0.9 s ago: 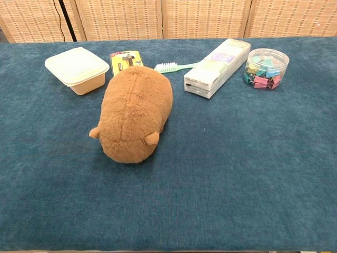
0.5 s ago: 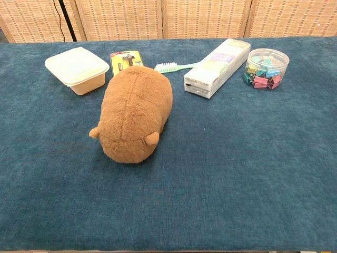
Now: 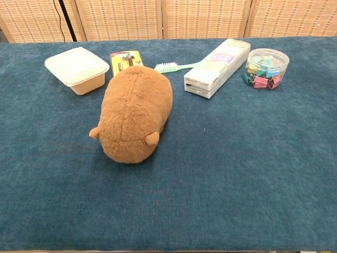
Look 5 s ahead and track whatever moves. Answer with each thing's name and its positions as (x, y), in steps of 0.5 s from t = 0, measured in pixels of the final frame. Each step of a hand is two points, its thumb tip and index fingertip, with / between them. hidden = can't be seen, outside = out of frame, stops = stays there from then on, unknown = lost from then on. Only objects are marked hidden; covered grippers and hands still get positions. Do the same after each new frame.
five-fingered robot hand: outside (31, 54)/(29, 0) (127, 52)/(130, 14) (167, 79)/(161, 47) (180, 82)/(170, 53) (189, 86)/(178, 59) (187, 90)/(177, 63) (190, 92)/(179, 65) (190, 91)/(179, 66) (189, 89)/(177, 65) (187, 59)/(176, 34)

